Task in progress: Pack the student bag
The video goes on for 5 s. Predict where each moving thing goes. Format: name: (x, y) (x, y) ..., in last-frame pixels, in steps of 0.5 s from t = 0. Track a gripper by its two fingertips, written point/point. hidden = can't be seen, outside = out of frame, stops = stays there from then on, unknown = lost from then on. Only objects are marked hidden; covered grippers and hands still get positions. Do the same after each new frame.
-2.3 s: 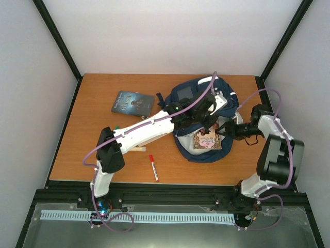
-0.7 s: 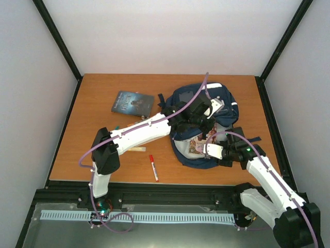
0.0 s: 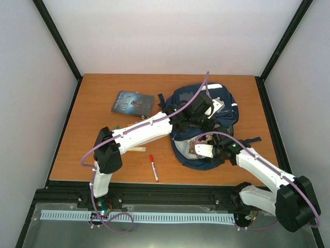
navy blue backpack: (202, 126) (202, 125) (201, 123) (201, 124) (201, 125) (201, 123) (201, 122) (200, 120) (198, 119) stops
pink illustrated book: (204, 139) (204, 137) (204, 134) (203, 135) (203, 136) (204, 134) (204, 133) (205, 132) (204, 131) (200, 130) (197, 130)
left gripper: (207, 134)/(205, 135) (207, 132)/(204, 132) (207, 130)/(204, 131) (206, 133)/(203, 133) (202, 137)/(200, 137) (209, 128)/(207, 129) (210, 126)/(208, 127) (211, 125)/(208, 125) stops
right gripper: (203, 150)/(204, 155) (202, 146)/(203, 150) (201, 143)/(202, 147) (202, 144)/(203, 149) (208, 147)/(209, 152) (230, 127)/(232, 133) (225, 130)/(227, 134) (218, 133)/(219, 135) (211, 133)/(213, 137) (207, 133)/(211, 138) (204, 134)/(208, 138)

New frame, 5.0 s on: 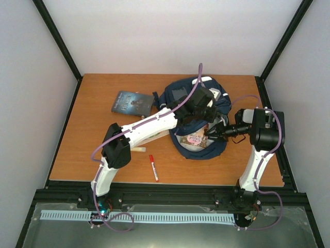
navy blue backpack: (197, 117) (197, 117) (197, 116) (198, 116) (199, 119) (201, 123) stops
pink illustrated book: (197, 130) (196, 129) (197, 125) (199, 123) (200, 126) (201, 130) (202, 128) hidden hidden hidden hidden
left gripper: (212, 122)/(209, 123) (213, 122)/(210, 122) (213, 121)/(210, 121) (212, 121)/(209, 122) (212, 124)/(209, 125) (210, 126)/(207, 127) (209, 126)/(207, 127) (209, 125)/(206, 126) (209, 125)/(206, 126) (218, 123)/(212, 127) (199, 120)/(195, 125)
right gripper: (204, 134)/(208, 138) (202, 132)/(205, 136) (205, 128)/(206, 130) (210, 125)/(211, 128) (216, 137)/(218, 141) (209, 144)/(211, 148) (201, 142)/(201, 147) (199, 136)/(199, 141) (200, 133)/(200, 138) (208, 157)/(210, 163) (206, 150)/(210, 157)

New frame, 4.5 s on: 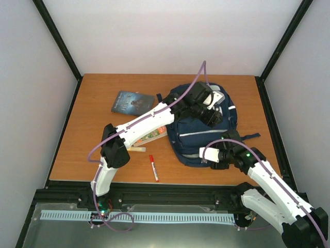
navy blue backpack: (201, 125) (201, 125) (201, 125) (212, 124) (218, 123) stops
orange Treehouse book: (147, 130) (147, 130) (147, 130) (148, 130) (148, 130) (148, 130) (148, 130) (148, 130) (153, 132) (158, 134) (161, 134)
left gripper: (219, 122)/(212, 127) (198, 120)/(194, 125) (177, 117)/(176, 122) (190, 114)/(189, 120) (187, 112)/(186, 119) (166, 112)/(164, 121) (147, 114)/(146, 122) (147, 113)/(147, 120) (153, 120)/(152, 129) (160, 128)/(159, 138) (161, 128)/(159, 140)
right gripper: (209, 160)/(210, 165) (206, 149)/(210, 157) (202, 138)/(210, 148) (203, 135)/(212, 146) (205, 134)/(214, 146) (205, 134)/(214, 146) (205, 135)/(214, 146) stops

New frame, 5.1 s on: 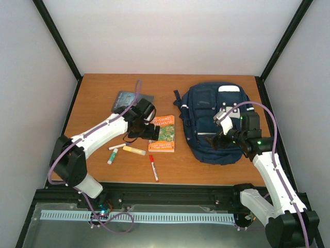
orange Treehouse book: (162, 134) (162, 134) (162, 134) (162, 134) (161, 139) (161, 145) (160, 149) stops
red-capped marker: (154, 168) (154, 168) (154, 168) (154, 168) (155, 174) (157, 180) (158, 184) (158, 184) (158, 184) (157, 185) (156, 186)
left gripper: (160, 128)/(158, 139) (152, 129)/(150, 141) (158, 120)/(158, 130) (165, 112)/(165, 120) (163, 115)/(163, 123) (160, 119)/(161, 127) (156, 117)/(157, 126) (146, 131)/(147, 141) (159, 160)/(157, 170) (159, 170)/(156, 177) (156, 174)/(151, 180)
right gripper: (205, 137)/(214, 149) (206, 136)/(216, 148) (207, 136)/(216, 147) (207, 135)/(216, 146) (204, 136)/(212, 146) (200, 136)/(208, 145) (190, 138)/(199, 144) (174, 153)/(182, 156) (168, 148)/(172, 152) (171, 146)/(174, 149) (172, 145)/(175, 147)

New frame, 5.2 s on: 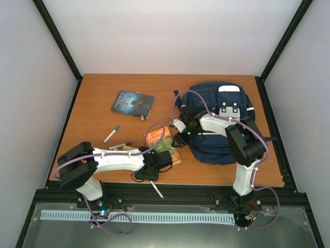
orange Treehouse book: (163, 148) (163, 148) (163, 148) (163, 148) (163, 148) (164, 147) (166, 146) (168, 144) (172, 142) stops
red-capped marker: (155, 187) (150, 178) (144, 168) (142, 159) (148, 156) stops
left gripper: (153, 175)/(147, 179) (150, 167)/(144, 170) (146, 158)/(140, 159) (145, 149)/(140, 150) (154, 141)/(151, 146) (161, 138)/(160, 146) (165, 138)/(164, 145) (169, 136)/(168, 142) (170, 135)/(167, 141) (172, 134)/(167, 140) (173, 134)/(168, 139)
right gripper: (172, 145)/(175, 147) (172, 145)/(175, 147) (172, 145)/(176, 147) (172, 145)/(176, 147) (170, 141)/(174, 144) (170, 138)/(173, 140) (172, 137)/(175, 139) (175, 136)/(177, 138) (176, 135)/(179, 137) stops

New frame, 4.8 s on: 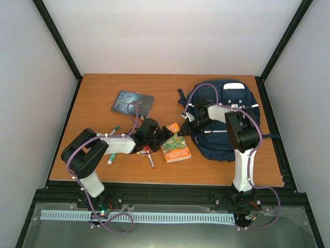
orange Treehouse book: (174, 143) (173, 141) (169, 135) (174, 135) (177, 144) (180, 161) (176, 159) (178, 154) (178, 152) (172, 151) (169, 151)
left gripper: (174, 134)/(169, 139) (171, 134)/(166, 138) (167, 129)/(163, 133) (173, 129)/(170, 132) (176, 138)/(174, 140) (182, 155)/(179, 157) (178, 156)/(175, 158) (178, 157)/(175, 159) (175, 155)/(172, 157) (170, 155)/(167, 157) (168, 154)/(166, 157)
right gripper: (177, 134)/(180, 136) (179, 133)/(182, 135) (188, 126)/(194, 130) (200, 129)/(209, 138) (207, 141)/(216, 148) (196, 142)/(204, 146) (192, 153)/(194, 155) (193, 147)/(196, 149) (197, 143)/(200, 146) (216, 141)/(225, 144) (230, 142)/(238, 147)

